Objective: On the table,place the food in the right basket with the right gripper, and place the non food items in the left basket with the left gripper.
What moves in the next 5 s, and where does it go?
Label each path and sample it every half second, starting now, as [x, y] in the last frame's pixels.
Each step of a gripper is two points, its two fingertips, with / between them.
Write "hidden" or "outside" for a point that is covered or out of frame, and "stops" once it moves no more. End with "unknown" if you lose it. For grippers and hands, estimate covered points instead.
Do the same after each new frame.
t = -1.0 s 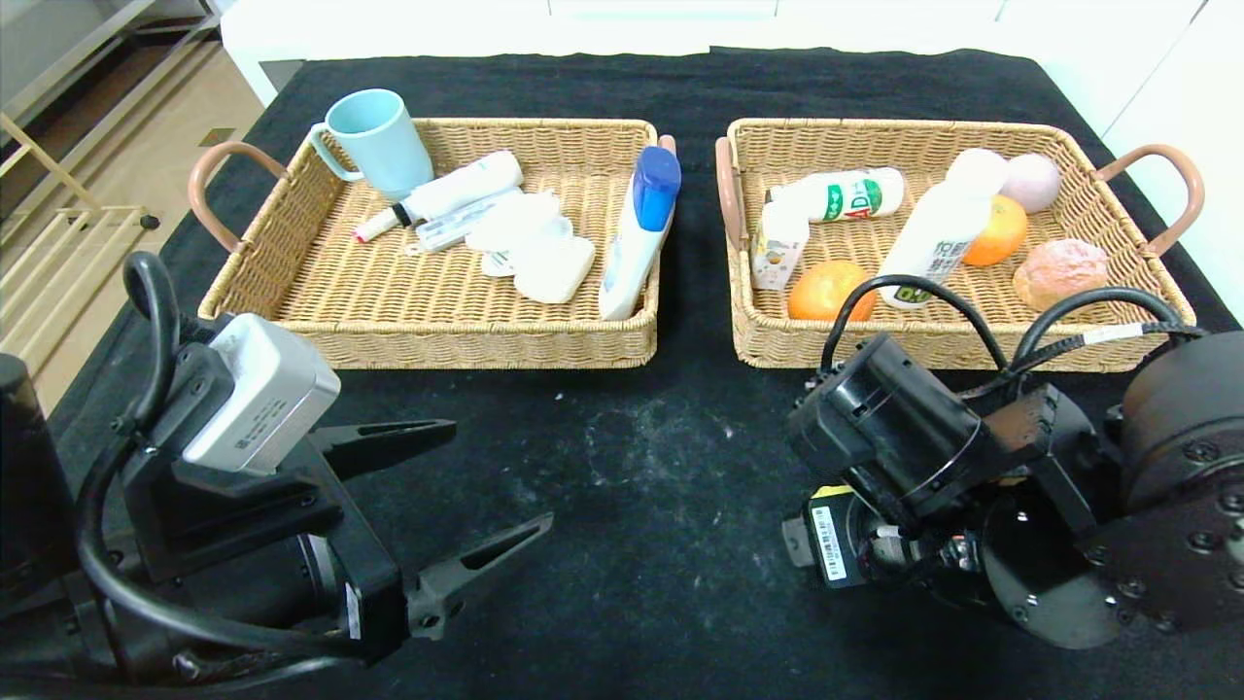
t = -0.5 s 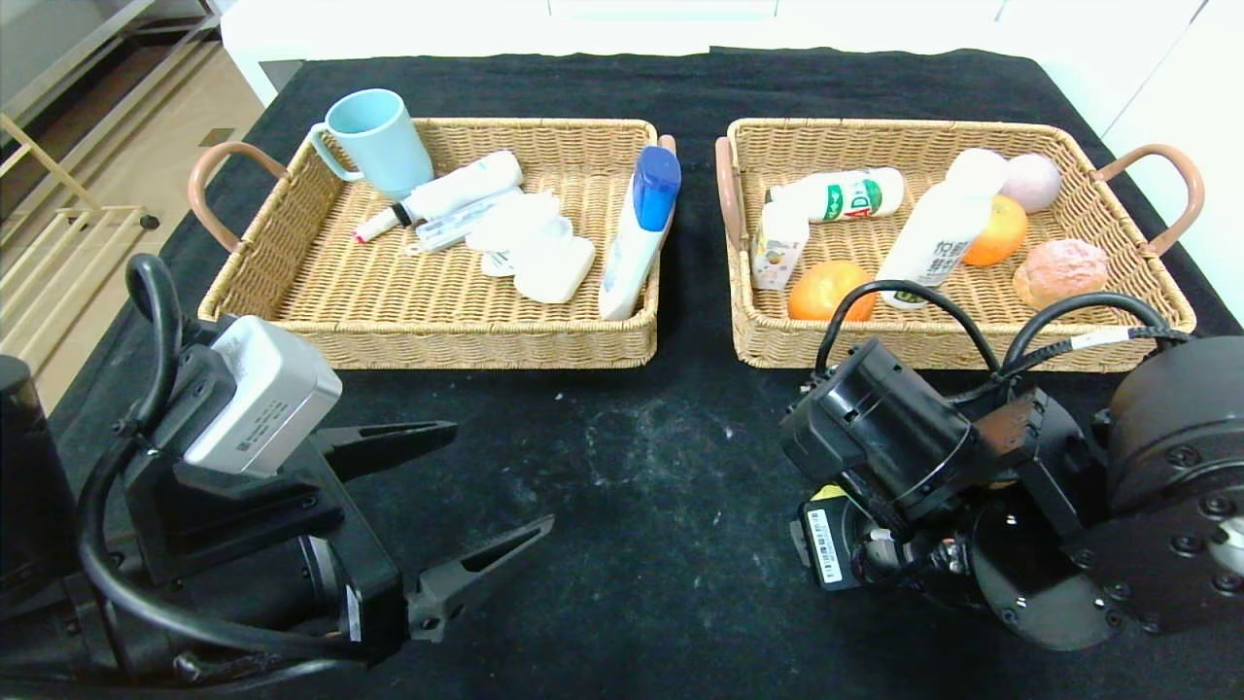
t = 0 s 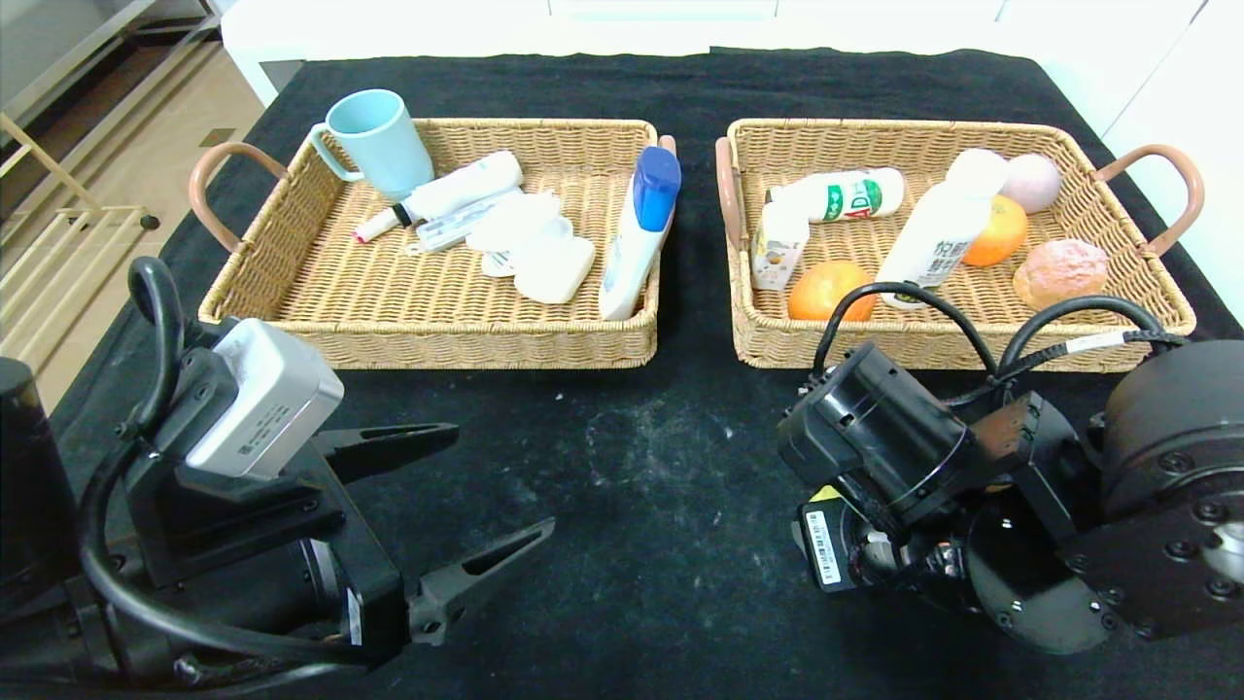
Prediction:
yellow pear: [849, 517] [850, 517] [855, 515] [897, 488] [981, 389] [1061, 310] [1088, 258] [1086, 242] [1071, 248] [1046, 268] [977, 291]
robot's left gripper: [455, 430]/[547, 524] [456, 430]/[547, 525] [455, 429]/[547, 524] [456, 432]/[548, 529] [462, 436]/[553, 535] [463, 439]/[554, 537] [469, 447]/[559, 548] stops
robot's right gripper: [805, 527]/[890, 512] [803, 529]/[888, 514] [807, 524]/[893, 510] [847, 490]/[939, 475] [933, 387]/[1021, 375] [1018, 305]/[1107, 303] [1051, 252]/[1139, 254] [1042, 229]/[1124, 234] [1029, 233]/[1109, 239] [1015, 238]/[1106, 244] [1009, 239]/[1111, 246]

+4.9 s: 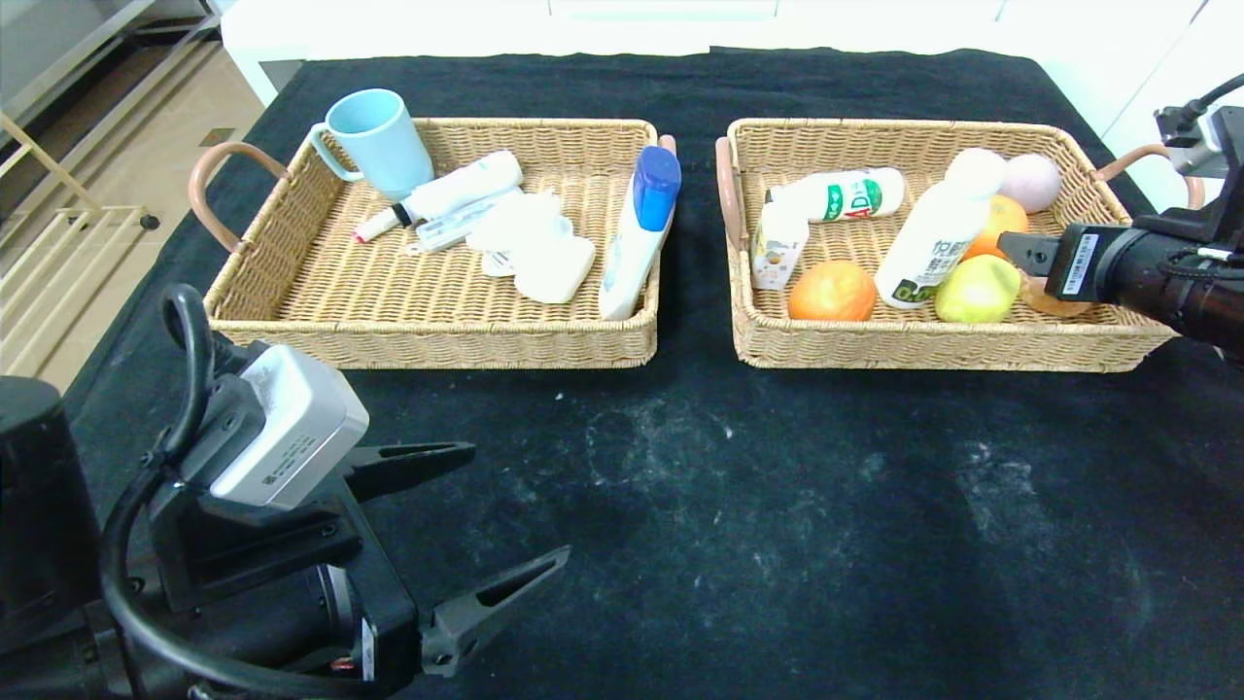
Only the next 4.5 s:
robot's left gripper: [472, 449]/[562, 553] [472, 450]/[562, 554] [469, 447]/[559, 551] [456, 428]/[549, 529] [351, 393]/[457, 479] [70, 489]/[185, 597] outside outside outside outside
robot's right gripper: [1009, 239]/[1111, 245] [1013, 239]/[1121, 246] [1018, 250]/[1133, 247] [1024, 279]/[1139, 264] [1105, 366]/[1224, 330] outside outside outside outside outside

